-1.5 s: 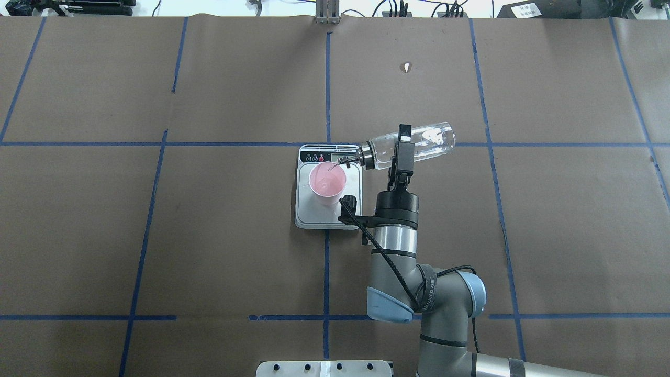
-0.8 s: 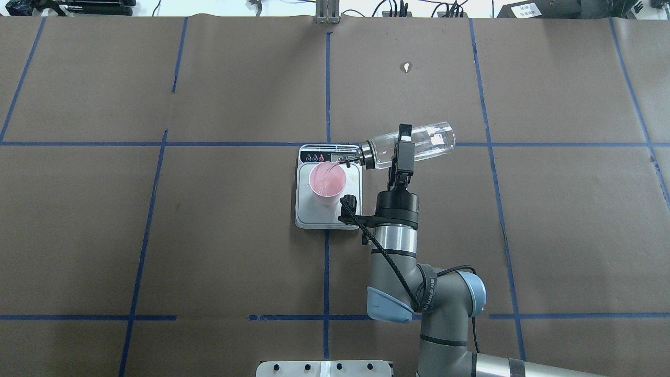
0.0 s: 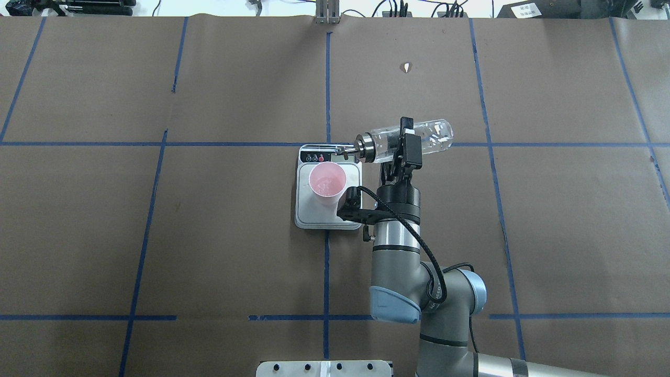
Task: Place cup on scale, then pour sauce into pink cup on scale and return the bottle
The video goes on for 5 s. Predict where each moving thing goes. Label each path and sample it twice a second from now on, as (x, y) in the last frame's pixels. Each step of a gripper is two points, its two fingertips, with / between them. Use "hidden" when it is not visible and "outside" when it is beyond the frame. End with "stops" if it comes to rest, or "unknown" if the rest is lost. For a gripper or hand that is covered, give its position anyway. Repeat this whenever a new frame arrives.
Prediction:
clear glass bottle with metal spout: (404, 141) (409, 143) (413, 145) (429, 146) (457, 147) (489, 151) (506, 156) (516, 163) (524, 169) stops
robot's right gripper: (395, 134)/(406, 119) (390, 135)/(407, 120) (394, 139)/(416, 125) (420, 141)/(446, 127) (439, 145)/(468, 133) (462, 149)/(493, 141) (485, 152)/(515, 148) (497, 159)/(525, 157) stops

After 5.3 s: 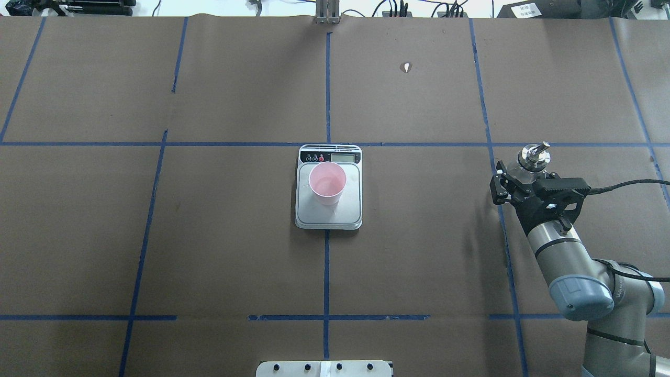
clear glass bottle with metal spout: (523, 169) (523, 169) (523, 169) (523, 169) (520, 176) (519, 178) stops
robot's right gripper: (500, 164)/(529, 163) (500, 164)/(528, 163) (499, 164)/(527, 163) (499, 164)/(528, 163) (496, 168)/(536, 166) (495, 168)/(536, 166) (497, 177)/(538, 174) (504, 188)/(546, 184) (515, 203)/(559, 197) (530, 199)/(576, 191) (541, 181)/(591, 172)

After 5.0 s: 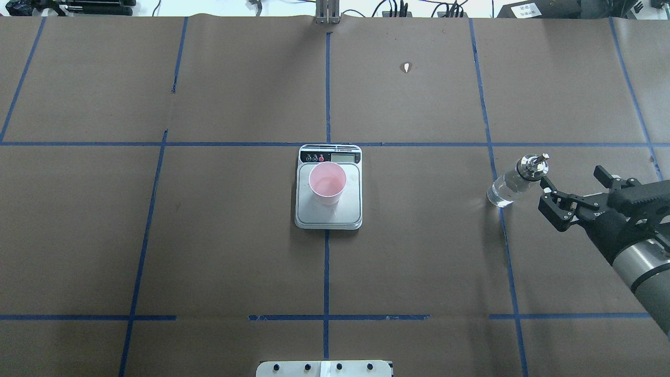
robot's right gripper: (543, 179)/(593, 170) (580, 148)/(630, 137) (633, 117)/outside outside outside outside outside outside outside outside outside

